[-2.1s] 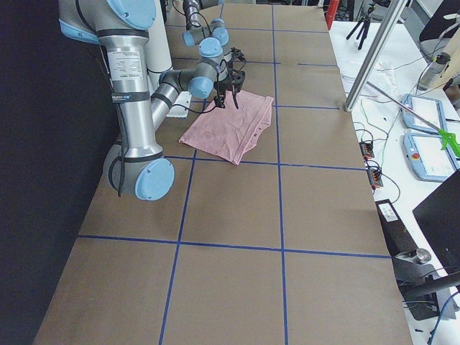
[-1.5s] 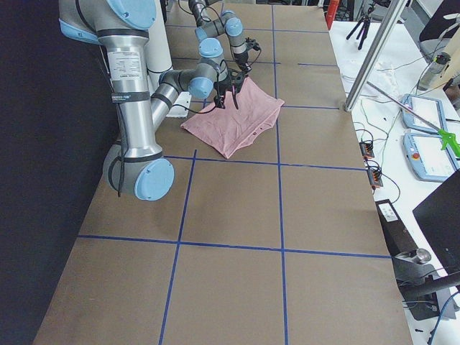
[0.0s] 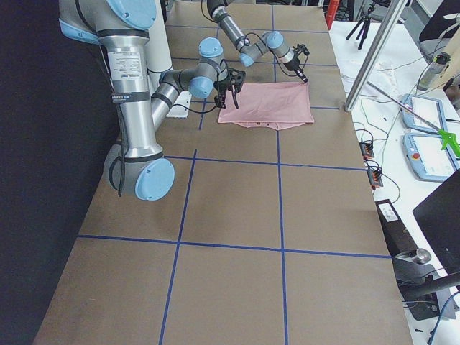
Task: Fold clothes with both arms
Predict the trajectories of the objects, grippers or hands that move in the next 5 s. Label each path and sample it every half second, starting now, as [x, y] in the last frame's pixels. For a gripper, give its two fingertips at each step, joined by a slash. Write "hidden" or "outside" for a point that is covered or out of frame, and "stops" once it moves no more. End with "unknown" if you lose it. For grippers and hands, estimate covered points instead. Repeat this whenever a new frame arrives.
robot's left gripper: [306, 82]/[306, 82] [305, 80]/[309, 85] [288, 76]/[292, 81] [261, 58]/[266, 63] [237, 64]/[242, 72] [226, 73]/[233, 80] [220, 79]/[228, 87] [220, 81]/[227, 88] [222, 85]/[224, 87] [222, 85]/[223, 85] [224, 83]/[224, 83]
robot's right gripper: [230, 91]/[224, 107] [234, 90]/[228, 106] [238, 91]/[232, 107] [237, 96]/[235, 112] [237, 97]/[236, 111] [239, 100]/[237, 114] [242, 100]/[239, 114] [243, 98]/[241, 112] [243, 98]/[241, 112] [243, 97]/[241, 111] [237, 97]/[232, 110]

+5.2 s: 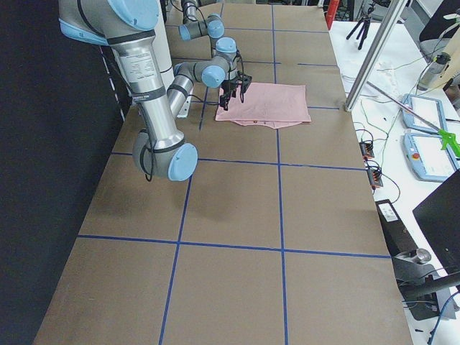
robot's left gripper: [225, 82]/[225, 83] [226, 81]/[226, 81] [226, 80]/[226, 81] [226, 80]/[226, 80] [226, 80]/[226, 80] [226, 80]/[226, 81] [226, 80]/[226, 81] [225, 79]/[225, 80] [216, 76]/[216, 76] [210, 72]/[210, 73] [220, 73]/[220, 73]
robot's right gripper: [234, 98]/[227, 110] [234, 104]/[226, 114] [233, 109]/[224, 119] [230, 110]/[221, 120] [227, 111]/[219, 120] [225, 114]/[221, 119] [223, 116]/[223, 116] [224, 111]/[224, 111] [220, 109]/[220, 109] [214, 104]/[214, 104] [227, 103]/[227, 103]

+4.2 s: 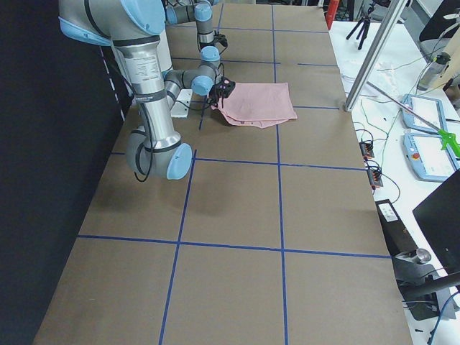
pink shirt: [254, 103] [257, 104] [260, 104] [263, 104] [268, 104] [272, 104] stops
robot's left gripper: [211, 74]/[211, 74] [213, 72]/[213, 72] [226, 74]/[227, 75] [251, 74]/[251, 74] [288, 73]/[292, 74] [294, 62]/[302, 65] [297, 36]/[303, 40] outside/[295, 5] outside outside/[264, 4] outside/[260, 4]
robot's right gripper: [216, 106]/[216, 106] [219, 103]/[218, 104] [236, 104]/[235, 104] [261, 103]/[261, 104] [297, 108]/[293, 113] [314, 109]/[306, 122] [328, 119]/[324, 133] [310, 163]/[314, 182] [267, 190]/[272, 213] [260, 200]/[263, 224] [257, 210]/[259, 234]

